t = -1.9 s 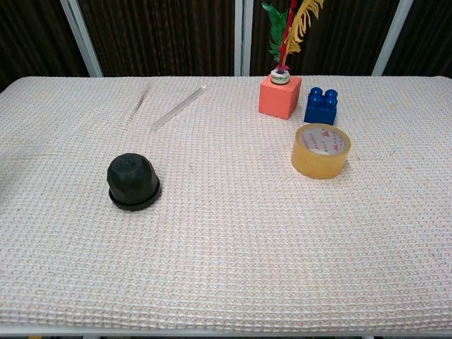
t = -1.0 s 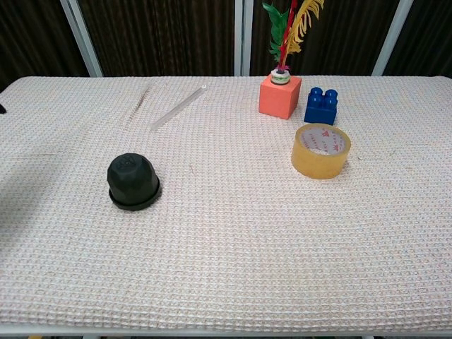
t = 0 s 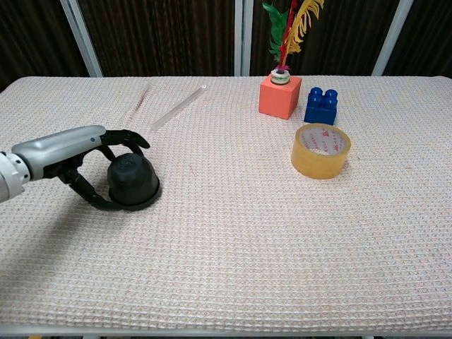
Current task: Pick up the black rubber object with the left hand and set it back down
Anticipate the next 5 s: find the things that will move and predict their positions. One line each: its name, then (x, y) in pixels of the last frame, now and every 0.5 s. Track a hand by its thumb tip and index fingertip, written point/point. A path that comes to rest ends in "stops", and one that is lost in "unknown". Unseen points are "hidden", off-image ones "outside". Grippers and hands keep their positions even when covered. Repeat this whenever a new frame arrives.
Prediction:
black faceted dice cup: (132, 179) (132, 179) (132, 179) (132, 179) (133, 179) (134, 174) (135, 162) (133, 143) (140, 13) (141, 65) (133, 112)
black round dice tray: (135, 192) (135, 192) (135, 192) (135, 192) (135, 192) (137, 187) (140, 174) (138, 157) (145, 30) (143, 82) (136, 126)
left robot hand: (121, 207)/(149, 147) (131, 214)/(160, 154) (131, 211)/(158, 153) (131, 211)/(158, 153) (133, 211)/(159, 154) (136, 206)/(157, 158) (138, 194)/(156, 148) (134, 179)/(155, 131) (144, 54)/(168, 0) (141, 100)/(162, 54) (133, 145)/(154, 97)

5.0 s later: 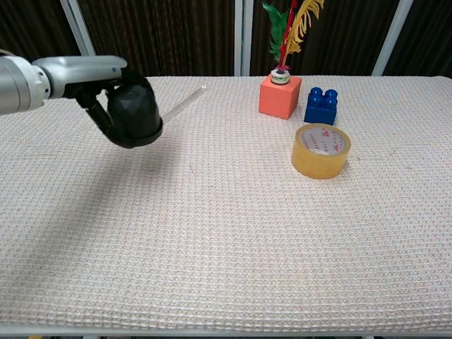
black faceted dice cup: (133, 112) (175, 123) (149, 92) (185, 88) (169, 83) (141, 75) (137, 87) (124, 76) (150, 87) (168, 97) (136, 68)
black round dice tray: (136, 126) (177, 137) (150, 106) (187, 105) (171, 99) (143, 89) (139, 101) (126, 91) (153, 103) (171, 115) (137, 83)
left robot hand: (133, 145)/(154, 97) (172, 157)/(196, 109) (147, 124)/(168, 80) (181, 126)/(206, 72) (165, 119)/(190, 67) (139, 108)/(160, 61) (134, 119)/(157, 71) (122, 109)/(144, 63) (147, 123)/(171, 72) (164, 136)/(190, 81) (133, 102)/(157, 53)

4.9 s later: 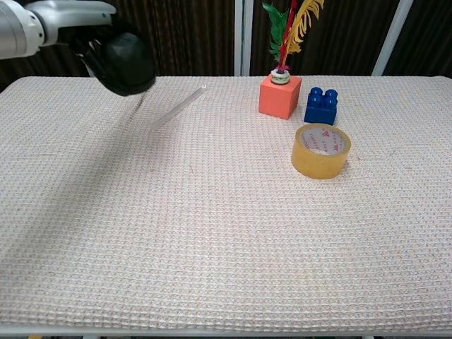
black faceted dice cup: (129, 61) (164, 95) (146, 96) (144, 95) (146, 117) (142, 138) (141, 151) (137, 155) (133, 159) (133, 159) (130, 139)
black round dice tray: (130, 76) (166, 111) (149, 112) (147, 111) (150, 132) (145, 150) (143, 162) (139, 167) (136, 171) stops
left robot hand: (127, 94)/(149, 47) (158, 132)/(188, 77) (141, 132)/(169, 79) (141, 131)/(164, 79) (145, 153)/(168, 101) (141, 170)/(162, 125) (138, 181)/(160, 138) (134, 180)/(163, 137) (131, 178)/(163, 139) (131, 176)/(155, 145) (128, 155)/(150, 124)

